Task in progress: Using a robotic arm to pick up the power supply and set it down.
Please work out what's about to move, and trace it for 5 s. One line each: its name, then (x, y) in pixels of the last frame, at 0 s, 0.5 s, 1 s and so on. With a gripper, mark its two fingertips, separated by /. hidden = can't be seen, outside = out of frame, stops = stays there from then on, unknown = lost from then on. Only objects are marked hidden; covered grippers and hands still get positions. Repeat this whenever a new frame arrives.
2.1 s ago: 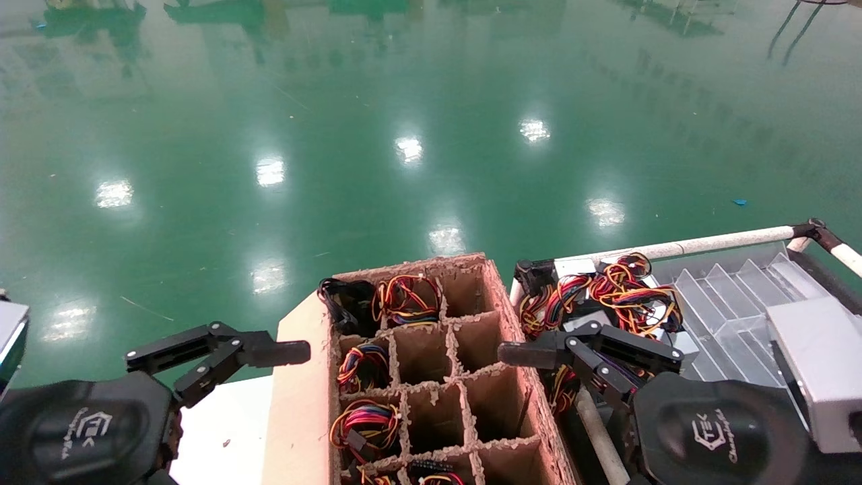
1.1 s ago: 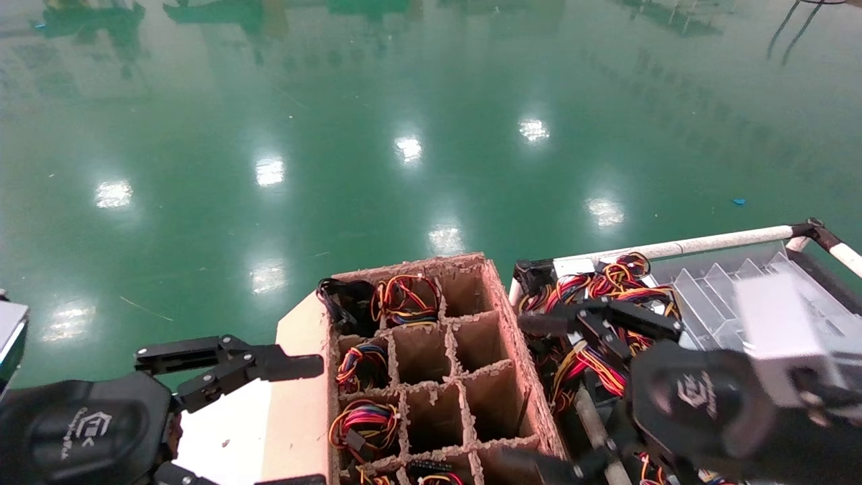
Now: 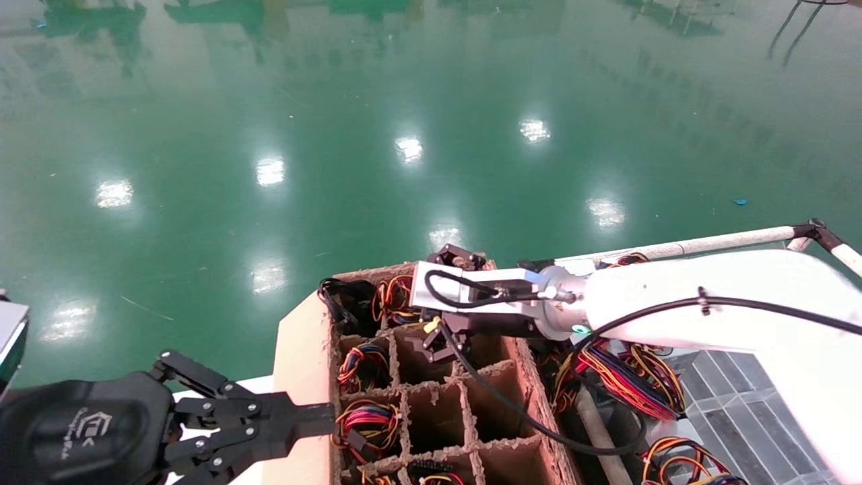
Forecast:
grey power supply with coloured cables: (415, 318) (415, 318) (415, 318) (415, 318) (416, 311) (419, 292) (432, 238) (554, 163) (662, 196) (770, 229) (800, 319)
left gripper: (334, 412)/(334, 426) (335, 406)/(335, 430) (331, 387)/(333, 452) (321, 363)/(322, 479) (311, 354)/(310, 484) stops
right gripper: (423, 273)/(411, 338) (423, 276)/(413, 331) (416, 286)/(410, 319) (412, 297)/(410, 309) (416, 285)/(414, 296) (422, 253)/(419, 264) (446, 151)/(442, 163) (559, 47)/(556, 61) (690, 84)/(688, 97) (822, 120)/(819, 133) (861, 222)/(859, 236)

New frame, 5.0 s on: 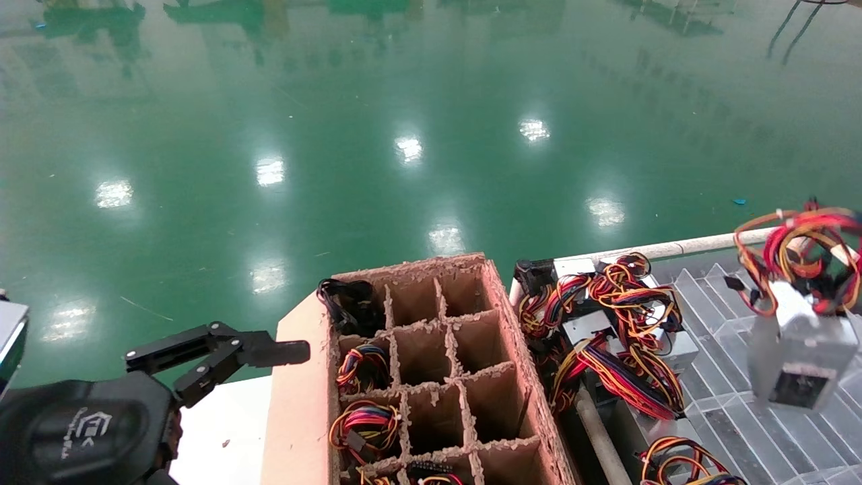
grey power supply with coloured cables: (800, 319) (772, 368) (730, 379) (715, 380) (718, 394) (716, 395) (707, 398) stops
power supply with thick cable bundle: (628, 392) (628, 392) (627, 392) (623, 394) (610, 400) stops
right gripper: (861, 222)/(859, 236) (818, 290)/(817, 302) (761, 311)/(760, 322) (737, 321)/(736, 332) (745, 345)/(745, 356) (743, 345)/(744, 360) (742, 323)/(740, 363) (722, 280)/(709, 352) (673, 272)/(656, 365) (609, 295)/(594, 402) (553, 322)/(540, 449)

